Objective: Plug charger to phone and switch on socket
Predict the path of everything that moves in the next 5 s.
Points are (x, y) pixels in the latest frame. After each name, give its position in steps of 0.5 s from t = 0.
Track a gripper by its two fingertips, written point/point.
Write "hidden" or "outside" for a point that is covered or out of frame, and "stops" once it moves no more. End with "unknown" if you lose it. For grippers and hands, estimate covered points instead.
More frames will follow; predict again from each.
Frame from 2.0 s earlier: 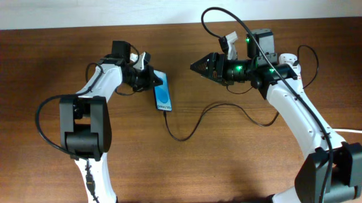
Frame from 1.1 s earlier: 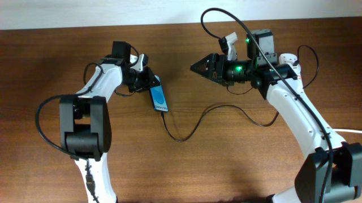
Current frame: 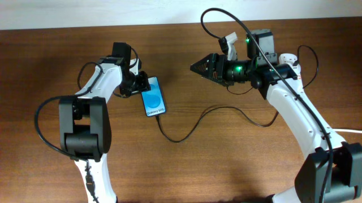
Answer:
robot's left gripper: (140, 92)/(150, 89) (134, 72)/(145, 70) (128, 42)/(145, 41) (124, 42)/(150, 41) stops
robot's right gripper: (192, 68)/(203, 74) (197, 75)/(212, 80) (234, 57)/(259, 59) (356, 54)/outside (356, 65)/outside (331, 68)/(348, 86) (319, 75)/(335, 92) (307, 75)/(323, 91) (299, 77)/(316, 92) stops

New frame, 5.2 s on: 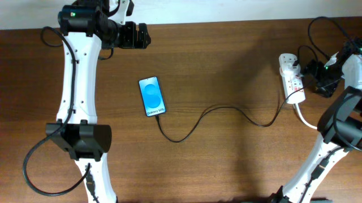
robot's right gripper: (297, 76)/(314, 92) (298, 75)/(315, 91) (354, 53)/outside (298, 15)/(330, 23) (268, 69)/(303, 75) (265, 69)/(298, 78) (269, 69)/(302, 74) (272, 108)/(302, 112) (263, 120)/(290, 123) stops

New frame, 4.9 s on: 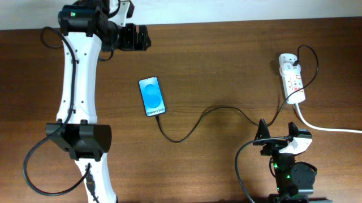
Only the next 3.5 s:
robot's left gripper: (124, 45)/(150, 43) (116, 51)/(144, 51) (102, 92)/(132, 94) (89, 115)/(121, 114) (86, 122)/(118, 120) (92, 129)/(122, 128) stops

